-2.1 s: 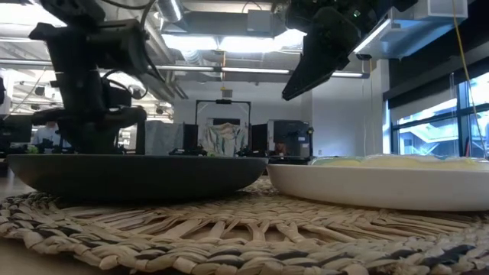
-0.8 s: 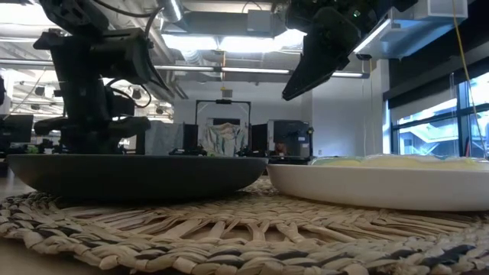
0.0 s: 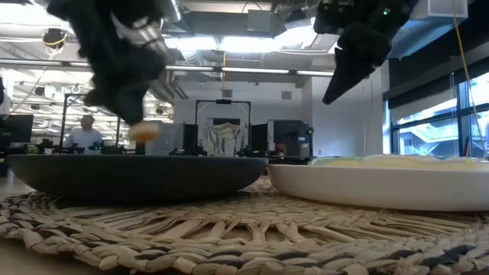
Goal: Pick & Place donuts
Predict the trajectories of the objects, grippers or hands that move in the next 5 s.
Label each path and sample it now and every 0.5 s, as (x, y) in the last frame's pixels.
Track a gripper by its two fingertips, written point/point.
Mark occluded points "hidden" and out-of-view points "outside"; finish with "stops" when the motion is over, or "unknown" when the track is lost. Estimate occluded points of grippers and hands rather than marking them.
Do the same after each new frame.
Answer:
orange-topped donut: (145, 131) (162, 99) (153, 151) (157, 155) (158, 155) (155, 158) (149, 163) (140, 164) stops
robot's left gripper: (144, 134)/(144, 134) (169, 107)/(169, 107) (160, 161)/(160, 161) (163, 162)/(163, 162) (164, 162)/(164, 162) (162, 163)/(161, 163) (156, 164)/(153, 164) (163, 117)/(161, 112) (64, 133)/(60, 130) outside outside
robot's right gripper: (325, 103)/(326, 102) (322, 101)/(324, 99) (320, 99)/(322, 98) (319, 99)/(322, 98) (322, 101)/(323, 100) (334, 102)/(332, 106) (334, 102)/(333, 106) (329, 99)/(329, 104) (319, 91)/(319, 97) (315, 88)/(315, 94) (315, 88)/(315, 94)

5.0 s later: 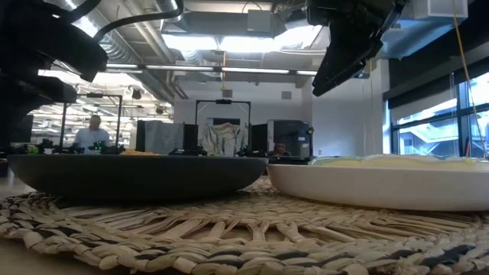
white donut: hidden hidden hidden hidden hidden hidden (52, 129) (108, 133) (106, 136) hidden hidden
robot's left gripper: outside outside outside outside outside outside (72, 119)/(72, 119) (122, 133)/(122, 133) (107, 166)/(107, 166) (108, 171)/(105, 173) (113, 169)/(105, 174)

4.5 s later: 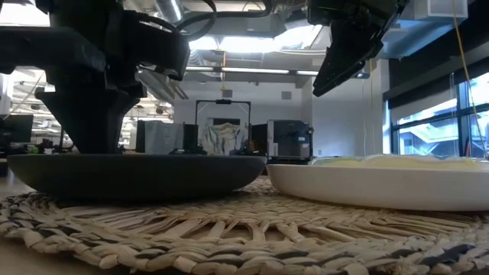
brown-topped donut: hidden hidden hidden hidden hidden hidden hidden hidden hidden (139, 42) (190, 98)
robot's left gripper: (108, 171)/(105, 173) (113, 169)/(105, 174) (118, 154)/(109, 157) (51, 112)/(36, 103) outside outside outside outside outside (84, 54)/(82, 53) (212, 107)/(212, 107)

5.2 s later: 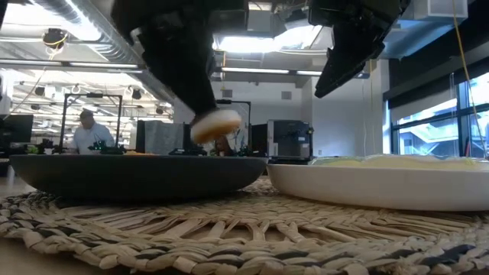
brown-topped donut: (215, 126) (212, 142) (208, 152) (204, 161) (203, 162) (201, 163) (202, 163) (210, 163) hidden hidden hidden
robot's left gripper: (217, 126)/(217, 126) (215, 145)/(214, 145) (211, 162)/(210, 162) (206, 164)/(206, 164) (207, 163)/(206, 164) (204, 163)/(202, 165) (206, 161)/(202, 166) (201, 159)/(197, 163) (204, 150)/(200, 153) (220, 143)/(220, 145) (236, 140)/(238, 141)
robot's right gripper: (318, 91)/(317, 96) (318, 91)/(318, 96) (318, 91)/(317, 96) (318, 91)/(318, 96) (319, 91)/(318, 96) (319, 91)/(318, 97) (319, 91)/(318, 96) (317, 90)/(317, 96) (294, 91)/(293, 96) (291, 95)/(289, 99) (292, 96)/(290, 100)

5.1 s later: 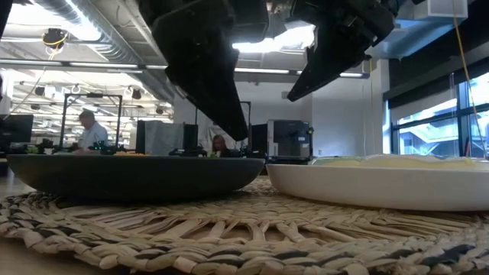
orange-topped donut: (131, 165) (122, 165) (113, 164) (107, 164) (105, 164) stops
dark gray plate: (136, 178) (127, 178) (117, 179) (111, 179) (108, 178) stops
robot's left gripper: (241, 138)/(244, 137) (235, 165)/(237, 168) (223, 168)/(223, 170) (207, 167)/(204, 169) (199, 164)/(196, 165) (203, 159)/(200, 160) (228, 108)/(226, 106) (204, 51)/(202, 42) (191, 37)/(188, 26) stops
robot's right gripper: (292, 96)/(290, 100) (293, 97)/(291, 101) (294, 98)/(291, 102) (295, 99)/(292, 102) (295, 99)/(292, 103) (296, 100)/(293, 103) (329, 99)/(328, 98) (345, 111)/(352, 109) (340, 140)/(349, 140) (349, 169)/(358, 168) (350, 178)/(355, 177)

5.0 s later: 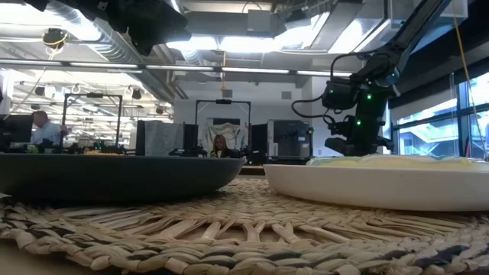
chocolate-striped donut with sprinkles: hidden (336, 133) (332, 70) (331, 99) (327, 132) (324, 142) (322, 148) (319, 154) (326, 154) (324, 150) (321, 152)
robot's right gripper: (350, 178)/(355, 177) (340, 144)/(341, 144) (328, 71)/(328, 71) (328, 96)/(328, 97) (323, 135)/(323, 136) (315, 132)/(315, 133) (319, 158)/(319, 159) (312, 157)/(313, 159) (318, 155)/(319, 160) (310, 146)/(311, 152) (308, 130)/(307, 136)

